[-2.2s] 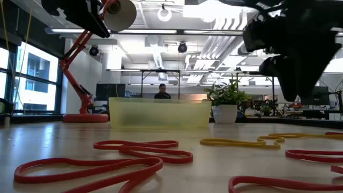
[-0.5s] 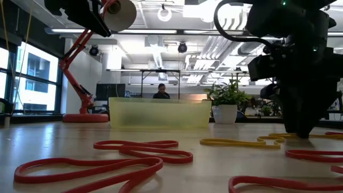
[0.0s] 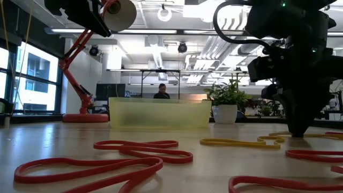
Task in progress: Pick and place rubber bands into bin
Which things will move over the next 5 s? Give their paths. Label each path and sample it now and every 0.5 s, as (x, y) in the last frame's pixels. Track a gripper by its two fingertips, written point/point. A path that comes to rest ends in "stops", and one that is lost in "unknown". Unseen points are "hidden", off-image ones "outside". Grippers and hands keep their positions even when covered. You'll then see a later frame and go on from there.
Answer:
yellow rubber band: (310, 136) (304, 125) (285, 107) (245, 77) (205, 48) (188, 68) (181, 90) (181, 97) (181, 105) (182, 107) (182, 110)
robot's left gripper: (110, 31)/(107, 31) (110, 31)/(107, 31) (110, 31)/(108, 31) (110, 31)/(108, 31) (114, 27)/(112, 27) stops
robot's right gripper: (305, 145)/(304, 144) (298, 127)/(298, 127) (264, 86)/(264, 86) (219, 43)/(219, 43) (198, 29)/(198, 29) (187, 51)/(187, 51) (172, 79)/(172, 79) (180, 93)/(180, 93) (181, 93)/(181, 93) stops

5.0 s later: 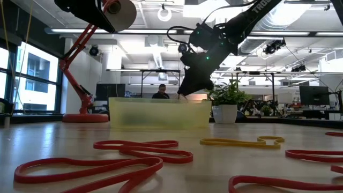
yellow rubber band: (244, 142) (244, 142) (244, 142) (244, 142) (244, 142) (244, 142) (244, 142) (244, 142) (245, 140) (246, 141) (253, 139)
robot's left gripper: (114, 27)/(113, 26) (114, 27)/(113, 27) (114, 26)/(111, 25) (114, 26)/(110, 25) (115, 25)/(110, 22) (133, 41)/(129, 38) (120, 32)/(110, 29) (111, 29)/(99, 26) (107, 34)/(94, 31) stops
robot's right gripper: (179, 93)/(182, 95) (177, 90)/(181, 94) (182, 61)/(182, 67) (198, 52)/(198, 61) (235, 45)/(232, 53) (245, 98)/(235, 99) (251, 131)/(244, 130) (258, 146)/(248, 145) (265, 167)/(257, 158) (269, 163)/(264, 157) (277, 161)/(277, 160)

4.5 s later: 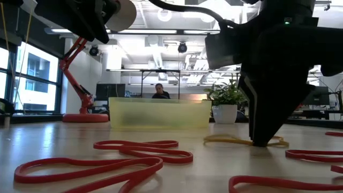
yellow rubber band: (246, 141) (253, 139) (258, 135) (252, 124) (231, 99) (196, 69) (181, 73) (177, 81) (181, 86) hidden hidden
robot's left gripper: (107, 34)/(95, 31) (107, 34)/(95, 31) (107, 34)/(95, 31) (107, 34)/(95, 32) (107, 34)/(96, 31) (111, 33)/(101, 30) (117, 28)/(107, 24) (119, 28)/(110, 26) stops
robot's right gripper: (269, 163)/(264, 157) (277, 161)/(277, 160) (255, 128)/(255, 128) (241, 99)/(241, 99) (223, 62)/(223, 62) (193, 30)/(193, 30) (178, 43)/(178, 43) (178, 53)/(178, 53) (177, 59)/(177, 59) (175, 79)/(175, 79) (177, 83)/(177, 83)

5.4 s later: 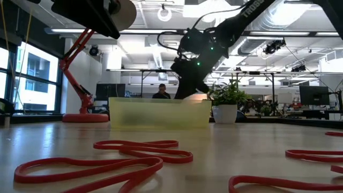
robot's left gripper: (118, 30)/(111, 27) (118, 30)/(111, 27) (118, 30)/(111, 27) (119, 29)/(111, 27) (120, 28)/(112, 26) (120, 28)/(112, 26) (124, 23)/(116, 21) (124, 23)/(116, 21) (125, 23)/(117, 21) (130, 17)/(123, 14) (129, 17)/(122, 13)
robot's right gripper: (176, 100)/(176, 100) (174, 102)/(176, 103) (171, 81)/(174, 84) (194, 50)/(195, 54) (238, 41)/(237, 44) (323, 31)/(313, 35) outside outside outside outside outside

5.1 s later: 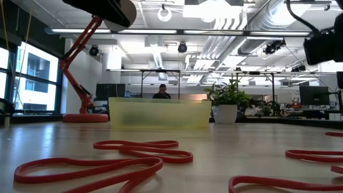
red rubber band: (337, 134) (337, 134) (337, 134) (337, 134) (337, 134) (337, 134) (337, 134) (334, 128) (315, 105) (278, 65) (243, 54)
robot's left gripper: (129, 17)/(122, 13) (129, 17)/(123, 13) (128, 18)/(122, 14) (127, 19)/(121, 15) (126, 18)/(119, 14) (126, 18)/(119, 14) (126, 18)/(119, 14) (126, 18)/(119, 14) (126, 18)/(119, 13) (118, 14)/(107, 7) (84, 13)/(68, 5)
robot's right gripper: outside outside outside outside outside outside outside outside (308, 81)/(308, 81) (265, 35)/(265, 35) (236, 26)/(236, 26)

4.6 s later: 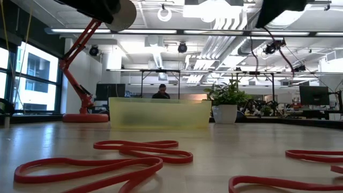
red rubber band: (271, 56) (236, 54) (204, 61) (183, 74) (163, 86) (154, 96) (154, 109) (156, 118) hidden hidden hidden
robot's left gripper: (111, 12)/(98, 3) (82, 13)/(68, 6) (74, 16)/(62, 11) (74, 18)/(62, 13) (74, 19)/(63, 16) (75, 19)/(63, 15) (75, 21)/(63, 17) (75, 20)/(64, 17) (77, 21)/(59, 13) (99, 45)/(71, 36) (123, 77)/(106, 69)
robot's right gripper: (258, 29)/(258, 29) (228, 25)/(228, 25) (201, 33)/(201, 33) (183, 57)/(183, 57) (160, 56)/(160, 56) (153, 72)/(153, 72) (149, 73)/(152, 77) (147, 70)/(154, 80) (177, 47)/(179, 57) (281, 22)/(271, 34) outside

